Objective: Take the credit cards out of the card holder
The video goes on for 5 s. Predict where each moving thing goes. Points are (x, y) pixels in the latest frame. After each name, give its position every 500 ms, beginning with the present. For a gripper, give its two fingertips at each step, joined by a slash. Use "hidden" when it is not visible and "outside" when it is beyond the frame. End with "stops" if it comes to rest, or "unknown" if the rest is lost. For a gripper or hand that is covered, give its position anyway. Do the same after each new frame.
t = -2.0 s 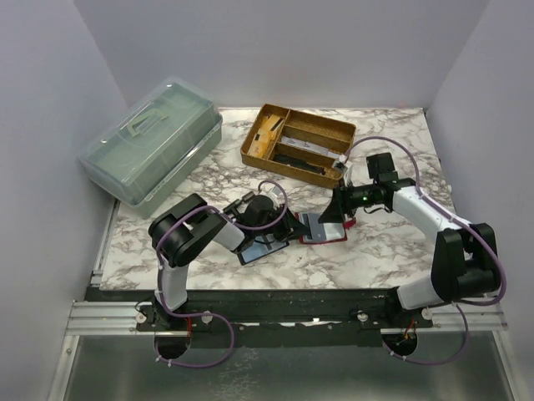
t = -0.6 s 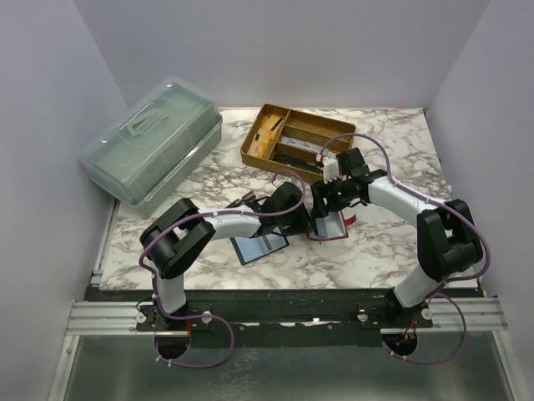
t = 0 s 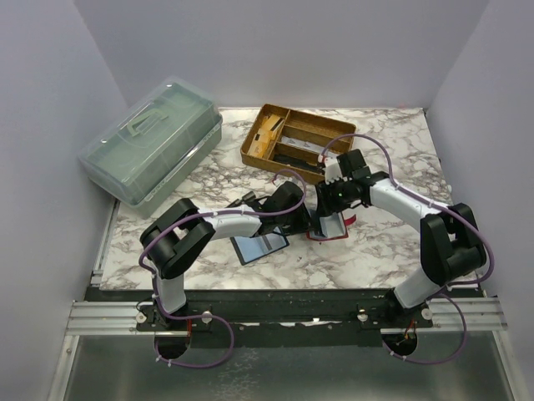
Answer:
black credit card: hidden hidden (332, 223) (325, 226) (317, 229) (313, 231) stops
left gripper: (310, 231)/(313, 227) (311, 232)/(315, 228) (294, 227)/(315, 221) (297, 227)/(317, 218) (300, 226)/(320, 216) (303, 226)/(323, 215) (311, 228)/(323, 217) (313, 228)/(325, 217) (317, 228)/(328, 216) stops
right gripper: (319, 216)/(325, 215) (327, 216)/(332, 216) (331, 215)/(335, 216) (330, 215)/(334, 216) (329, 215)/(333, 217) (328, 216)/(332, 217) (329, 215)/(333, 217) (329, 215)/(334, 217) (329, 214)/(339, 217) (330, 213)/(350, 219) (340, 209)/(350, 210)

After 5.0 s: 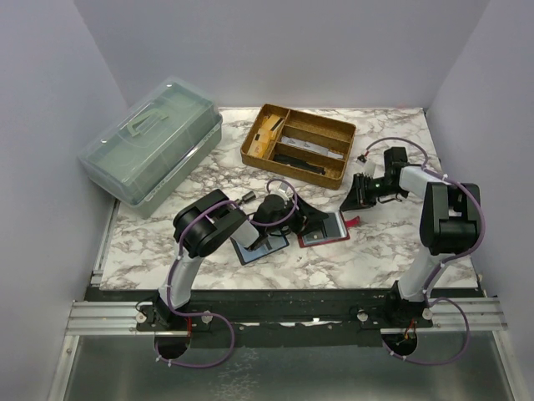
right gripper: (340, 209)/(350, 210) (339, 216)/(345, 217) (339, 216)/(345, 218) (334, 217)/(340, 218) (335, 219)/(340, 220) (337, 221)/(342, 221) (336, 222)/(341, 221) (336, 222)/(341, 221) (335, 221)/(342, 220) (333, 222)/(342, 220) (330, 223)/(341, 220)

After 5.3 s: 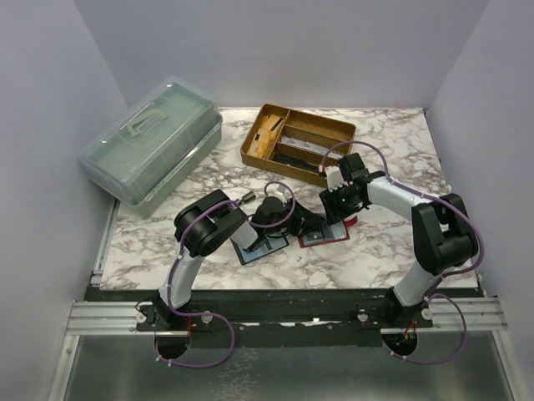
red card holder: (323, 229) (323, 229) (321, 230) (318, 232) (314, 233) stops
black credit card: (313, 231) (313, 231) (312, 231) (308, 232) (304, 231) (299, 226) (301, 213) (306, 198) (311, 189) (313, 184) (320, 172)
left gripper: (318, 229)/(325, 220) (318, 229)/(322, 223) (317, 229)/(320, 224) (312, 229)/(315, 225) (305, 229)/(308, 225) (298, 223)/(301, 220) (297, 212)/(300, 209) (301, 198)/(303, 195) (306, 190)/(307, 186) (306, 187)/(308, 184) (271, 204)/(281, 192)
right gripper: (329, 224)/(341, 220) (334, 223)/(346, 220) (333, 220)/(346, 219) (328, 220)/(342, 219) (323, 223)/(339, 220) (321, 222)/(338, 220) (320, 214)/(335, 214) (322, 195)/(329, 200) (320, 183)/(322, 189) (317, 179)/(319, 182) (322, 166)/(326, 169)

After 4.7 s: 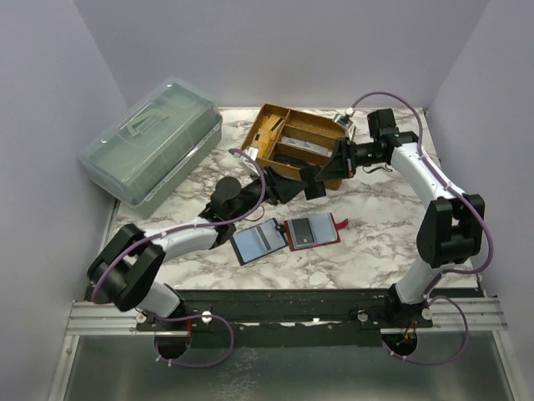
black credit card: (313, 182) (325, 165) (314, 156) (313, 152) (309, 158) stops
left gripper: (305, 186)/(307, 183) (247, 216)/(263, 198) (244, 222)/(262, 204) (244, 224)/(261, 207) (244, 225)/(263, 208) (254, 227)/(273, 211) (271, 230)/(292, 216) (284, 232)/(302, 221) (290, 233)/(301, 226) stops
right gripper: (316, 177)/(319, 180) (326, 158)/(330, 161) (316, 150)/(320, 153) (314, 145)/(321, 149) (310, 141)/(321, 150) (309, 161)/(321, 169) (312, 200)/(322, 204) (313, 224)/(321, 225) stops

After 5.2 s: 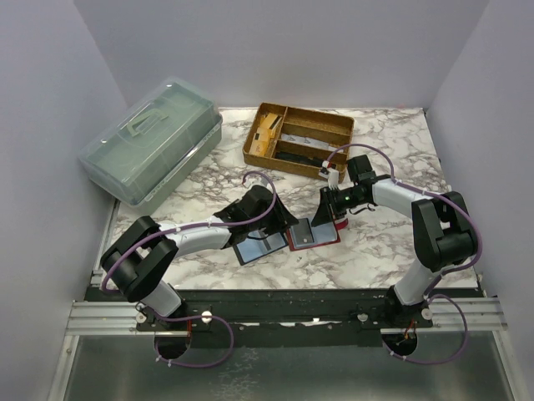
left gripper: (289, 229)/(299, 222) (289, 230)/(299, 223) (290, 231)/(300, 224) (291, 233)/(300, 227) (291, 234)/(300, 228) (290, 235)/(300, 229) (289, 239)/(298, 233) (286, 244)/(296, 238) (289, 243)/(300, 236) (290, 240)/(305, 231) (295, 237)/(309, 230)
right gripper: (311, 224)/(318, 224) (311, 224)/(318, 224) (311, 224)/(318, 224) (311, 224)/(318, 224) (311, 224)/(318, 224) (311, 224)/(318, 224) (318, 223)/(324, 224) (326, 222)/(332, 223) (331, 224)/(336, 224) stops

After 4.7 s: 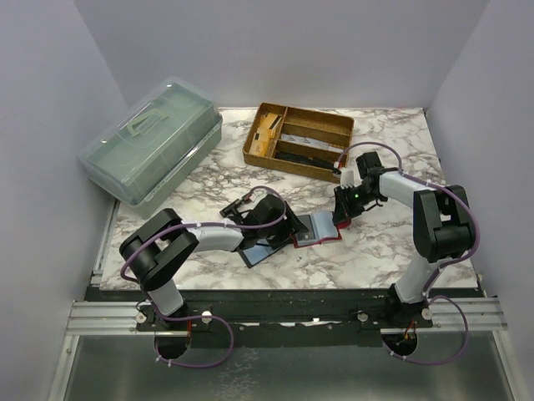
red card holder: (315, 229) (316, 228) (319, 227) (321, 227) (322, 226) (333, 219) stops
left gripper: (293, 237)/(308, 230) (295, 237)/(308, 230) (295, 236)/(305, 230) (295, 234)/(306, 228) (296, 232)/(308, 225) (274, 217)/(288, 206) (237, 189)/(253, 174) (209, 163)/(229, 146) (198, 151)/(219, 133) (193, 151)/(214, 132) (190, 155)/(210, 136)
right gripper: (333, 223)/(338, 223) (335, 219)/(342, 219) (343, 207)/(354, 208) (346, 211)/(354, 212) (350, 215)/(355, 215) (360, 202)/(366, 203) (379, 165)/(393, 174) (390, 145)/(411, 160) (395, 139)/(418, 157) (398, 139)/(420, 158) (401, 138)/(420, 159)

